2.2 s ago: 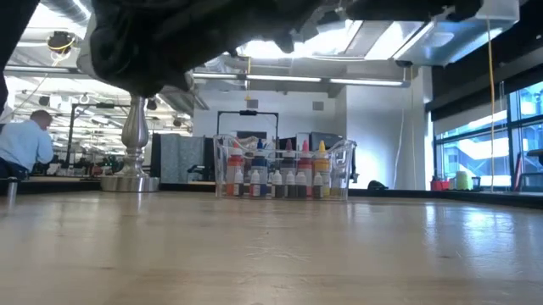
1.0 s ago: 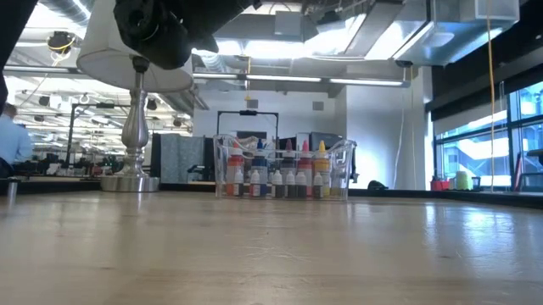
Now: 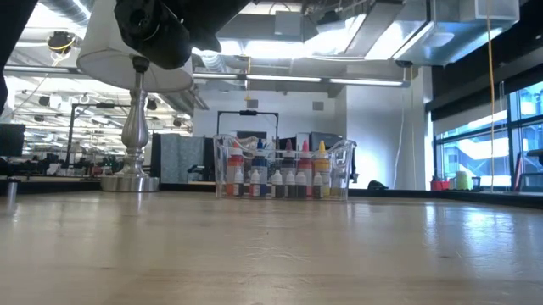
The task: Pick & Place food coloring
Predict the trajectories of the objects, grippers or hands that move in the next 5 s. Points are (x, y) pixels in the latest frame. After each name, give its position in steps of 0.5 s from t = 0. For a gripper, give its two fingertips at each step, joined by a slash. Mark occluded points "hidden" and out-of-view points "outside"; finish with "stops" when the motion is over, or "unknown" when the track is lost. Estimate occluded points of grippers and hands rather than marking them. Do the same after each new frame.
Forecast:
small white-capped food coloring bottle: hidden hidden hidden (381, 72) (376, 141) (378, 167) (382, 191) stops
robot's left gripper: outside outside (344, 7)/outside (332, 44)/(335, 29) (332, 48)/(336, 34) (332, 48)/(336, 35) (332, 48)/(336, 35) (332, 48)/(336, 35) (332, 48)/(336, 35) (334, 50)/(336, 33) (367, 87)/(374, 76)
robot's right gripper: outside outside outside (387, 75)/(382, 67) (378, 140)/(372, 138) (382, 177)/(375, 176) (384, 184)/(377, 183) (387, 186)/(375, 184) (378, 150)/(363, 140) (458, 107)/(430, 103) (478, 68)/(449, 73)

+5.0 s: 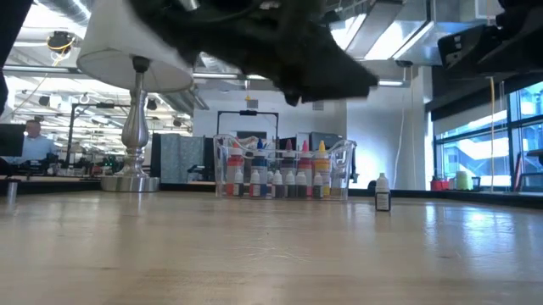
small white-capped food coloring bottle: (383, 192) (383, 192) (383, 192) (383, 192) (383, 192) (383, 192) (383, 192) (383, 192) (383, 192) (383, 192) (380, 181)
robot's left gripper: (367, 87)/(374, 76) (361, 106)/(370, 98) (383, 136)/(394, 132) (384, 139)/(396, 136) (384, 135)/(400, 123) (379, 157)/(395, 150) (380, 176)/(395, 173) (378, 182)/(392, 180) (375, 194)/(387, 195) (383, 184)/(392, 184) (386, 183)/(389, 183)
robot's right gripper: (478, 68)/(449, 73) (483, 80)/(453, 83) (476, 92)/(449, 92) (479, 101)/(452, 100) (479, 101)/(453, 101) (480, 103)/(453, 102) (480, 103)/(453, 103) (483, 109)/(456, 109) stops

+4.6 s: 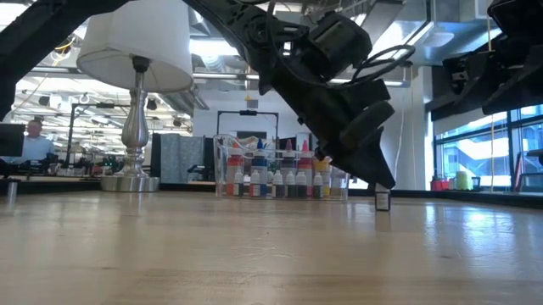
small white-capped food coloring bottle: (383, 192) (379, 179) (332, 96) (289, 141) (277, 155) (276, 162) (274, 168) (273, 171) (273, 169) (275, 160) (272, 166)
robot's left gripper: (383, 185)/(391, 185) (385, 173)/(389, 173) (337, 89)/(340, 87) (291, 130)/(295, 129) (277, 146)/(281, 146) (277, 152)/(281, 152) (276, 161)/(280, 160) (274, 162)/(278, 161) (273, 164)/(277, 164) (276, 154)/(280, 154) (272, 158)/(277, 158)
robot's right gripper: (483, 110)/(457, 110) (484, 111)/(457, 110) (485, 115)/(459, 116) (488, 131)/(462, 131) (481, 134)/(457, 133) (474, 134)/(452, 131) (473, 133)/(451, 131) stops

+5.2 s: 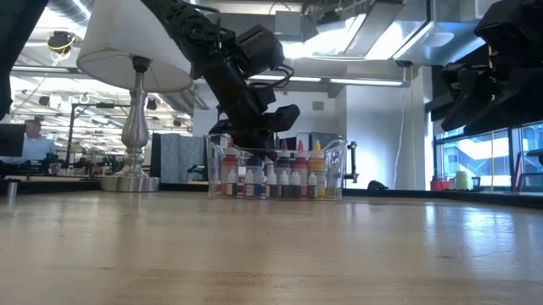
small white-capped food coloring bottle: (271, 170) (275, 165) (279, 160) (279, 168) (279, 175) (276, 179) (273, 182) stops
robot's left gripper: (269, 159)/(274, 159) (268, 161)/(273, 161) (279, 154)/(284, 153) (278, 164)/(283, 164) (279, 165)/(284, 164) (274, 169)/(279, 169) (274, 169)/(281, 169) (273, 169)/(282, 169) (289, 122)/(296, 120) (275, 45)/(274, 32) (235, 89)/(235, 80)
robot's right gripper: (465, 132)/(444, 128) (464, 132)/(444, 127) (464, 132)/(444, 127) (464, 131)/(443, 126) (464, 130)/(443, 126) (464, 130)/(443, 126) (464, 130)/(443, 126) (464, 131)/(443, 127) (464, 131)/(444, 127) (473, 130)/(451, 129) (498, 51)/(451, 64)

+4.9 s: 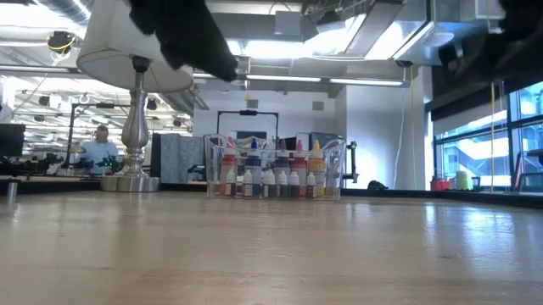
robot's left gripper: (233, 77)/(232, 68) (239, 103)/(235, 92) (236, 109)/(232, 97) (238, 117)/(236, 107) (233, 136)/(231, 128) (237, 138)/(237, 132) (245, 143)/(247, 138) stops
robot's right gripper: (494, 76)/(457, 84) outside outside/(525, 51) outside outside outside outside outside outside outside (385, 109)/(382, 111)

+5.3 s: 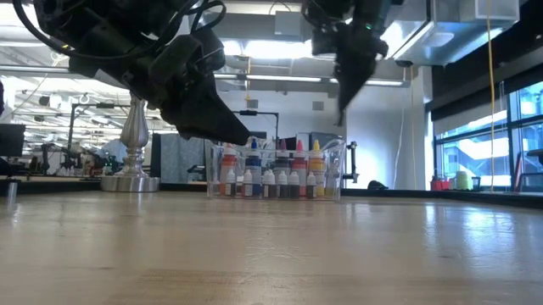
small white-capped food coloring bottle: (339, 125) (322, 152) (315, 173) (312, 177) (309, 179) (306, 183) stops
robot's right gripper: (344, 112)/(342, 113) (324, 132)/(323, 133) (316, 163)/(315, 163) (312, 164)/(311, 165) (309, 164)/(308, 164) (308, 174)/(307, 174) stops

